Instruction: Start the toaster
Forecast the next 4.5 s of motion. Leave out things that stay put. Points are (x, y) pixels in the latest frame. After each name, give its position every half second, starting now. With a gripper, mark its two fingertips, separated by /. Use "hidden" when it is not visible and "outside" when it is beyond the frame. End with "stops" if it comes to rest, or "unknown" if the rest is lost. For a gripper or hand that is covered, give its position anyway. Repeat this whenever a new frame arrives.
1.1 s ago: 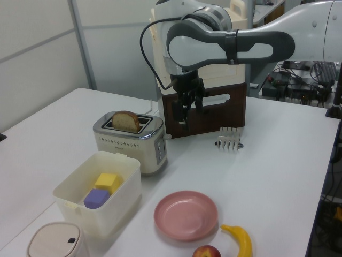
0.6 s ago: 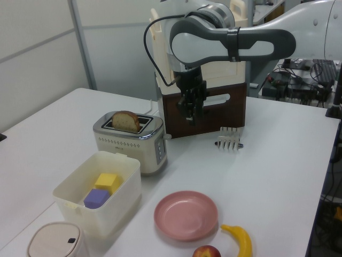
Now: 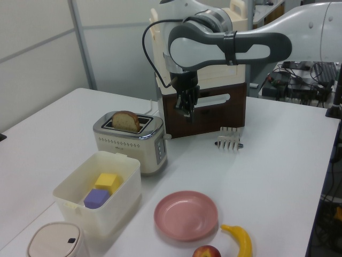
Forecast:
bread slice: (126, 124) (126, 124) (126, 124) (126, 129) (127, 132) (127, 133) (127, 134) (127, 132) (126, 124) (126, 124)
toaster lever: (168, 137) (168, 137) (168, 137) (168, 143) (168, 148) (168, 150) (168, 150) (168, 147) (168, 137) (168, 137)
gripper: (190, 121)/(190, 121) (188, 115)/(188, 115) (172, 127)/(172, 127) (171, 138)/(170, 138) (173, 150)/(173, 150) (172, 150)/(172, 150) (172, 151)/(172, 151) (171, 147)/(171, 147) (177, 119)/(176, 119) (179, 121)/(178, 121)

